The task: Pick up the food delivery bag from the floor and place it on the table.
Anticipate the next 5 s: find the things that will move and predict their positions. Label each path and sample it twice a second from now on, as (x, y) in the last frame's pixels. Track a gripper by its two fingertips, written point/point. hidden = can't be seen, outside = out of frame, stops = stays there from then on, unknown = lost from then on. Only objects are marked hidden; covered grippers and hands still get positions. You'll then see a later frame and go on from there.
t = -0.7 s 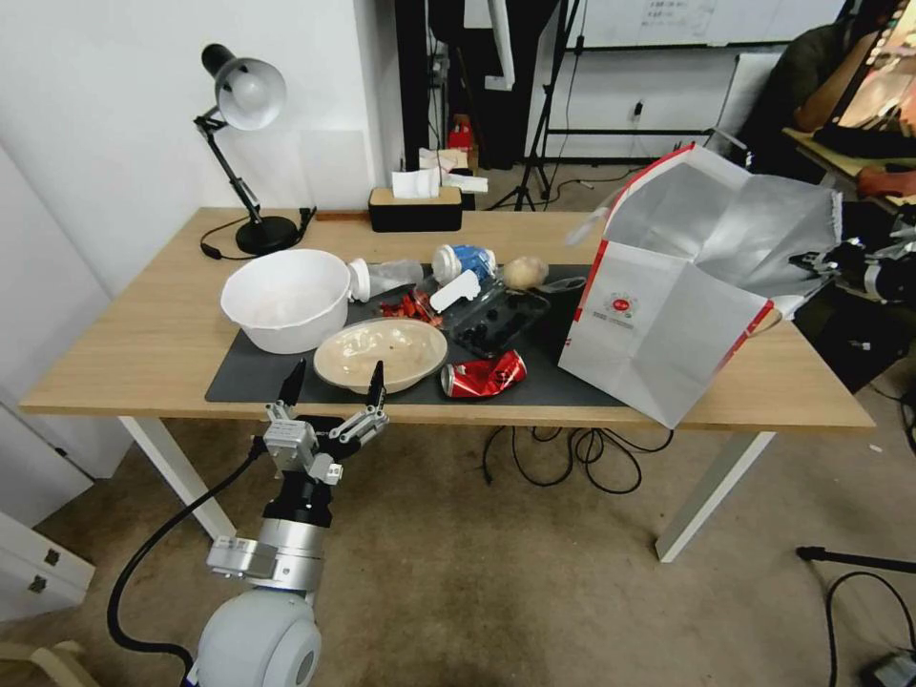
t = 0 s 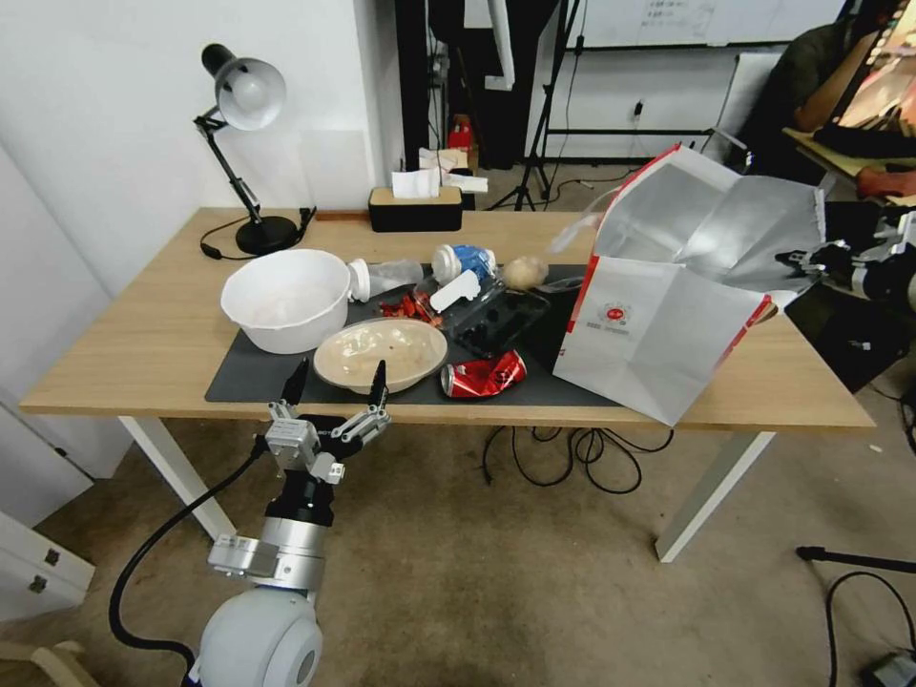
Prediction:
robot's left gripper: (308, 361)/(381, 363) (310, 361)/(383, 363) (307, 361)/(381, 363) (303, 358)/(378, 360) (283, 351)/(361, 355) (281, 355)/(358, 360) (281, 364)/(356, 369) (290, 367)/(364, 372) (287, 388)/(359, 393) (283, 399)/(355, 403) (283, 399)/(355, 403)
robot's right gripper: (785, 256)/(785, 255) (794, 258)/(773, 247) (834, 224)/(775, 200) (841, 176)/(770, 161) (754, 276)/(679, 282) (778, 395)/(693, 390) (768, 458)/(684, 446) (761, 466)/(678, 454) (766, 459)/(684, 447) stops

